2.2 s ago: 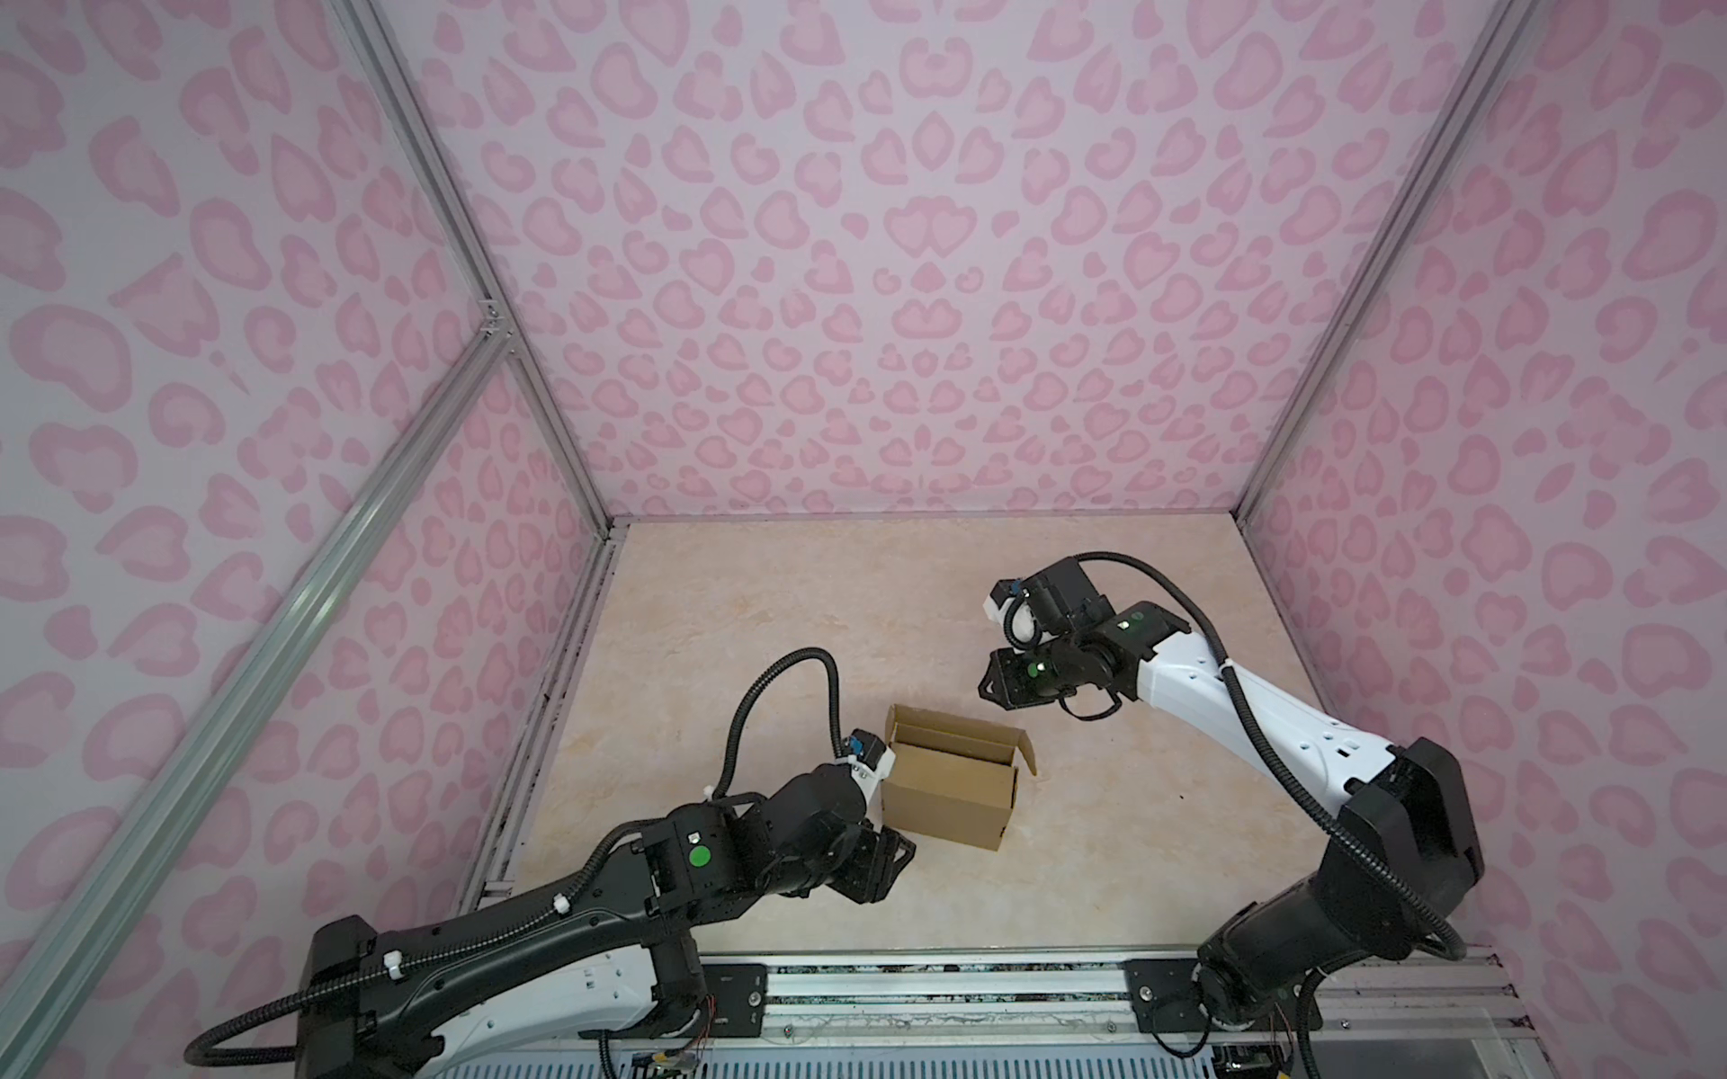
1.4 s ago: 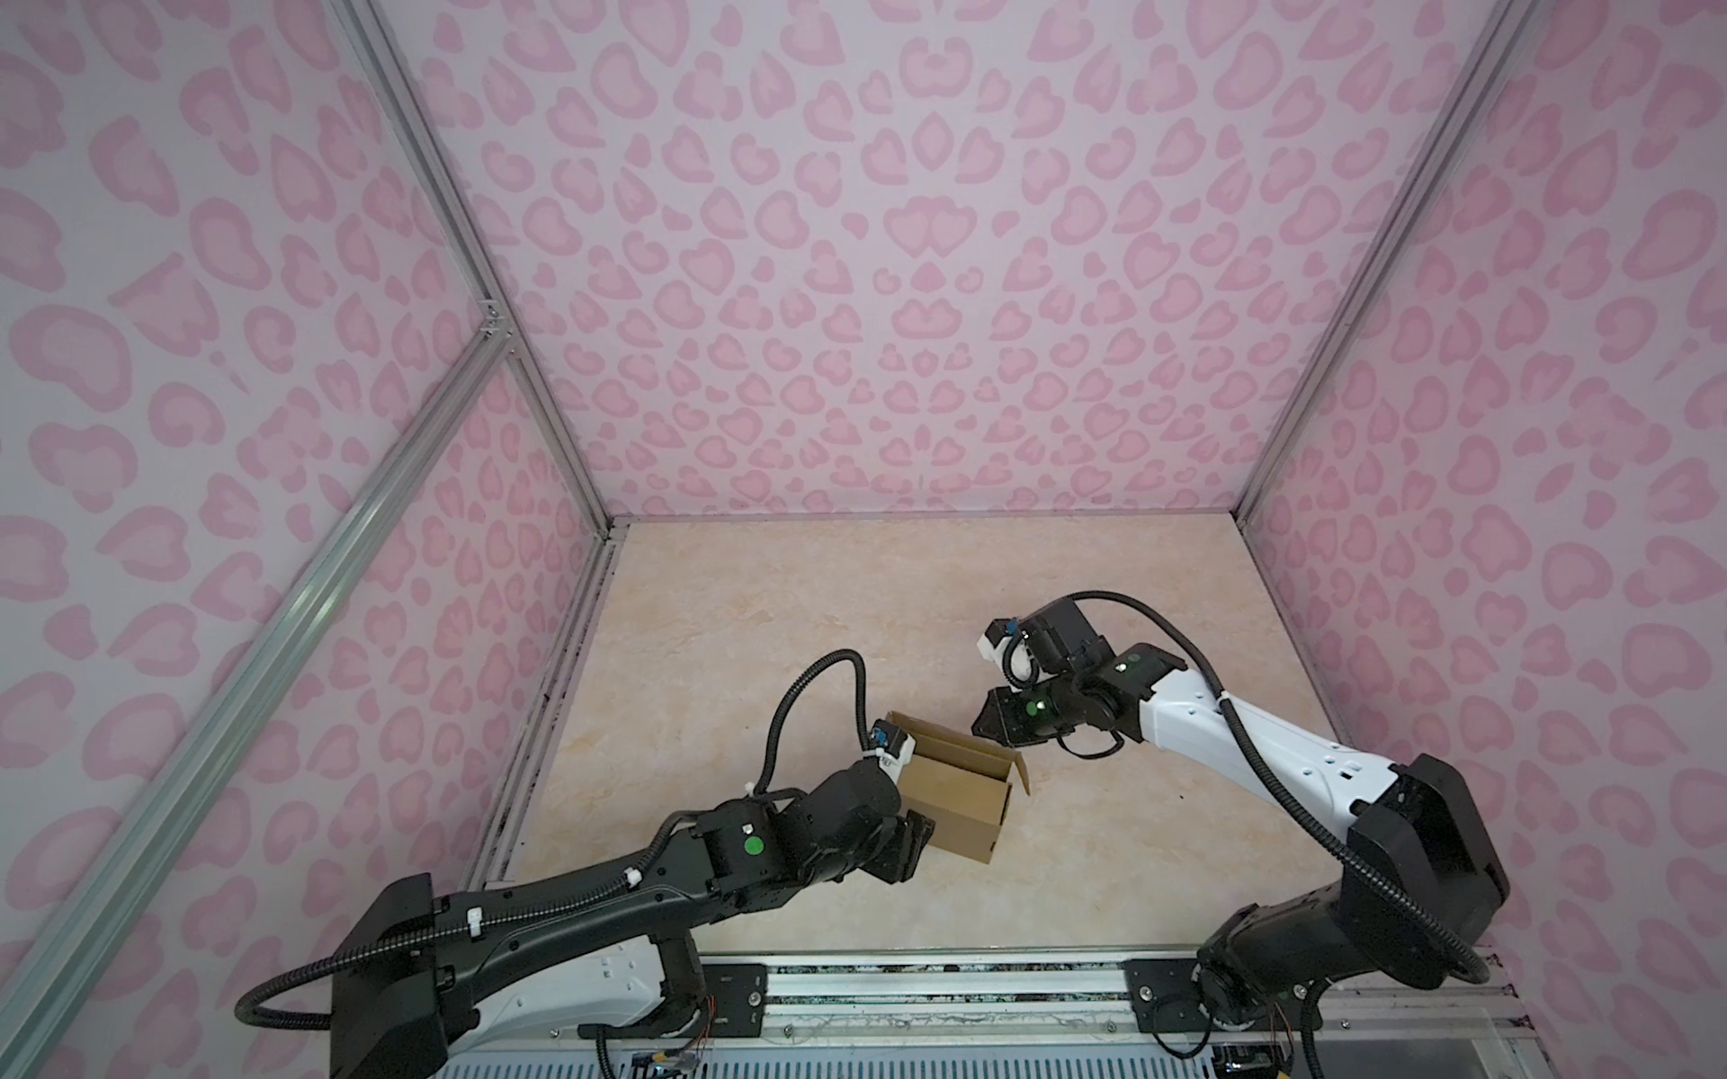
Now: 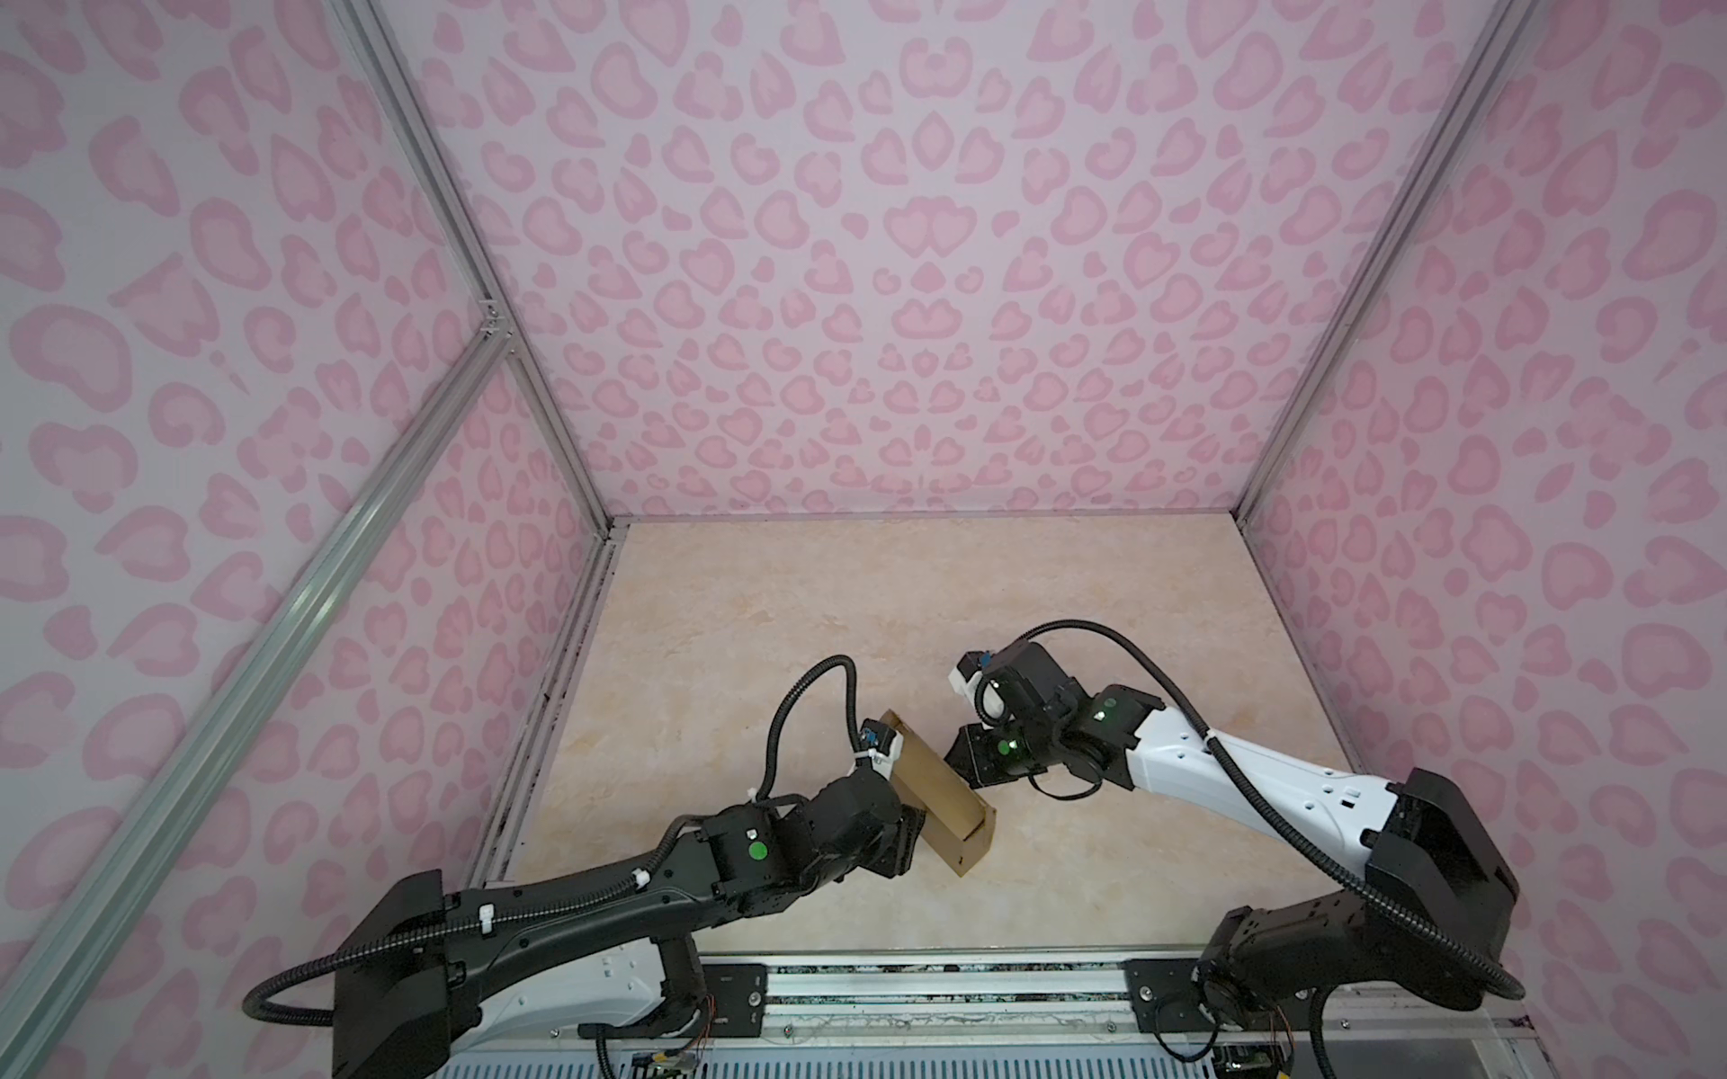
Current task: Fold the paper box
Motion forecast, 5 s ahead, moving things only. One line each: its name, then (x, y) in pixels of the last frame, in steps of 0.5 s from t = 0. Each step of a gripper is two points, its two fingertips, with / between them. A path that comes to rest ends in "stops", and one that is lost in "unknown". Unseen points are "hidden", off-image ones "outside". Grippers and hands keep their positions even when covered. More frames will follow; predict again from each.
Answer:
robot's left gripper: (878, 798)/(924, 814) (863, 767)/(911, 785) (838, 717)/(880, 729) (849, 727)/(891, 739) (852, 790)/(893, 805) (803, 723)/(853, 729) (784, 706)/(836, 710) (782, 709)/(833, 713) (803, 750)/(849, 751) (848, 757)/(896, 761) (855, 768)/(905, 773)
robot's right gripper: (943, 768)/(950, 767) (949, 764)/(957, 763) (950, 761)/(957, 760) (991, 712)/(1005, 710) (1017, 770)/(1033, 764) (1019, 883)/(1032, 878) (978, 916)/(991, 908) (950, 926)/(959, 916) (989, 841)/(1001, 832) (978, 811)/(1002, 803) (966, 827)/(990, 819)

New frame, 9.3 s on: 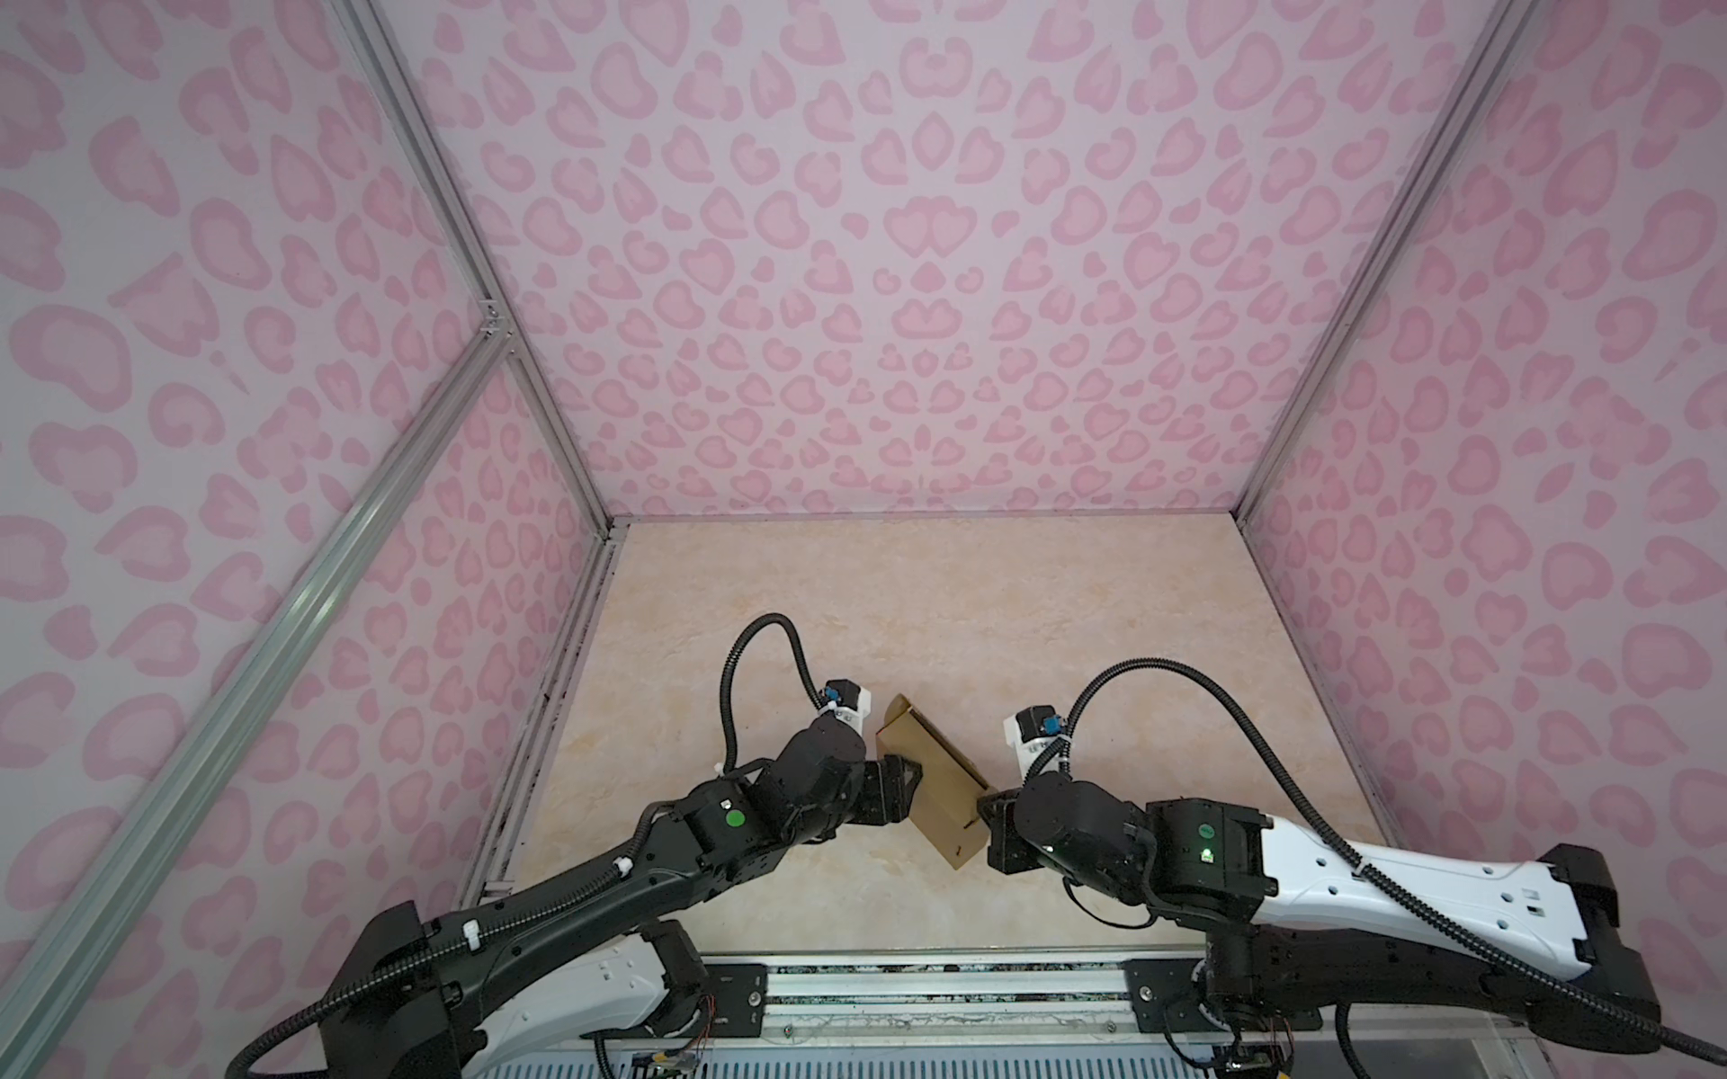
robot's right gripper: (980, 804)/(981, 803) (974, 803)/(974, 803) (974, 811)/(975, 811) (980, 807)/(987, 806) (1044, 751)/(1052, 753) (986, 786)/(992, 787) (982, 785)/(987, 786) (1009, 754)/(1015, 755) (978, 788)/(984, 785) (972, 815)/(977, 811) (961, 818)/(966, 814)

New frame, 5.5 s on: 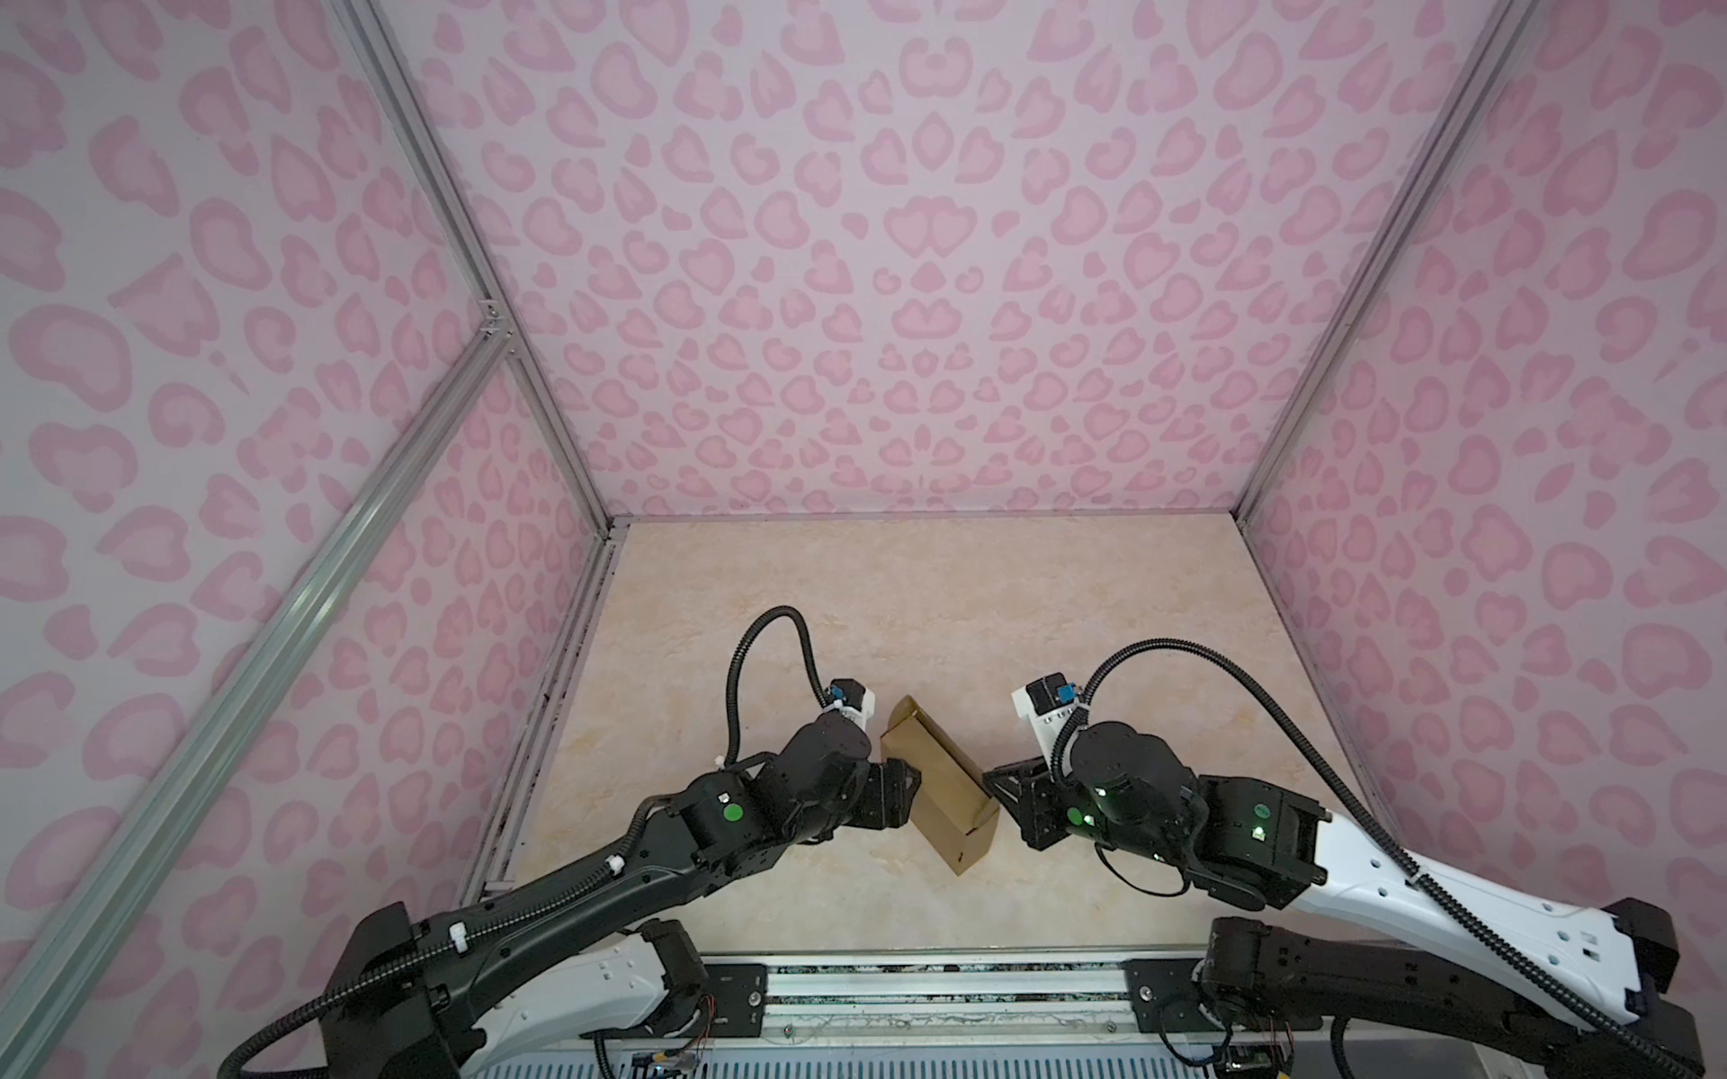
robot's left gripper: (867, 772)/(919, 776) (847, 715)/(906, 723) (850, 657)/(907, 663) (872, 679)/(925, 685) (876, 700)/(927, 704) (876, 705)/(926, 708) (870, 718)/(919, 721) (866, 730)/(915, 731) (868, 738)/(916, 739) stops
robot's right gripper: (985, 777)/(994, 774) (988, 765)/(996, 762) (971, 768)/(979, 765) (966, 771)/(972, 769) (961, 782)/(965, 781) (962, 780)/(968, 778) (971, 778)/(977, 776) (968, 794)/(972, 793) (965, 805)/(969, 803) (972, 807)/(975, 805) (968, 827)/(971, 825)

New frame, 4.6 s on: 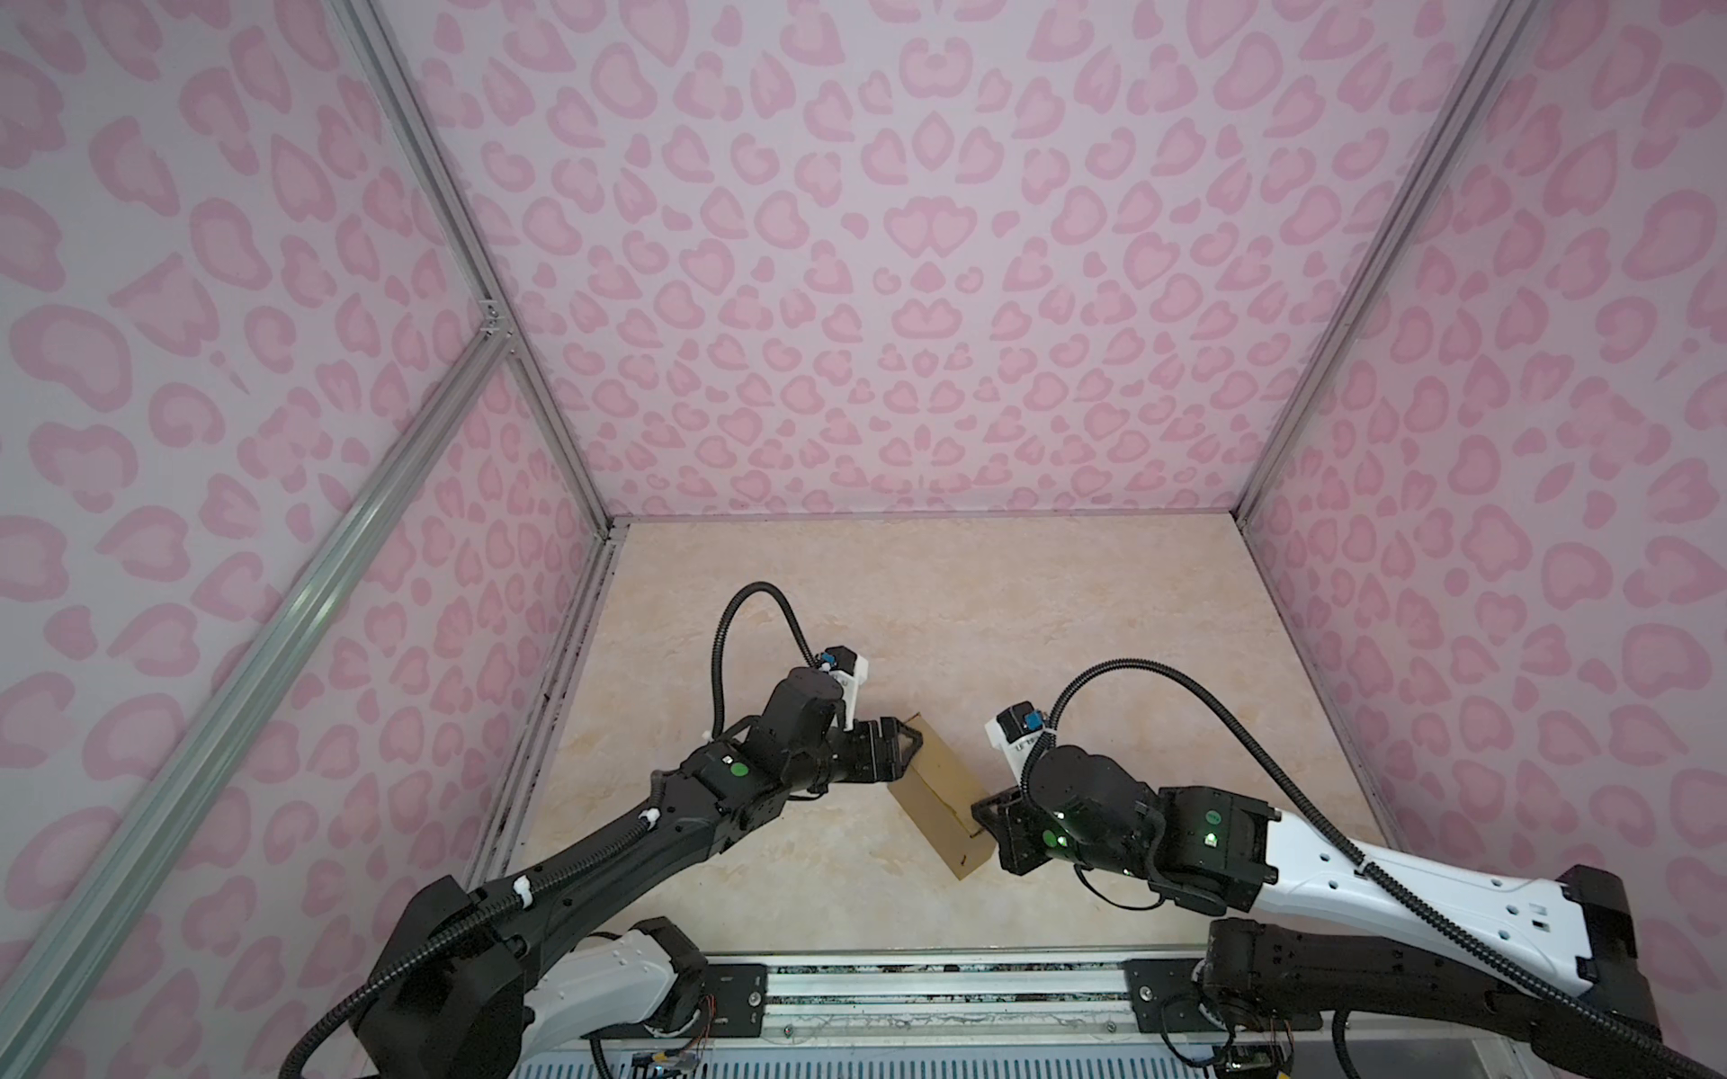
robot's left gripper: (873, 742)/(919, 742) (874, 744)/(920, 744) (864, 737)/(906, 736) (840, 754)/(875, 753) (812, 805)/(849, 801) (827, 739)/(881, 736) (818, 635)/(883, 628) (662, 668)/(729, 640) (608, 713)/(671, 677) (627, 685)/(693, 662) (656, 668)/(722, 657)
robot's right gripper: (973, 812)/(977, 810) (967, 826)/(970, 825) (954, 817)/(957, 816) (931, 829)/(933, 828) (944, 866)/(946, 864) (990, 753)/(1011, 749) (1064, 641)/(1127, 653) (1169, 653)/(1238, 676) (1167, 662)/(1235, 680) (1155, 656)/(1224, 670) (1155, 654)/(1223, 667)

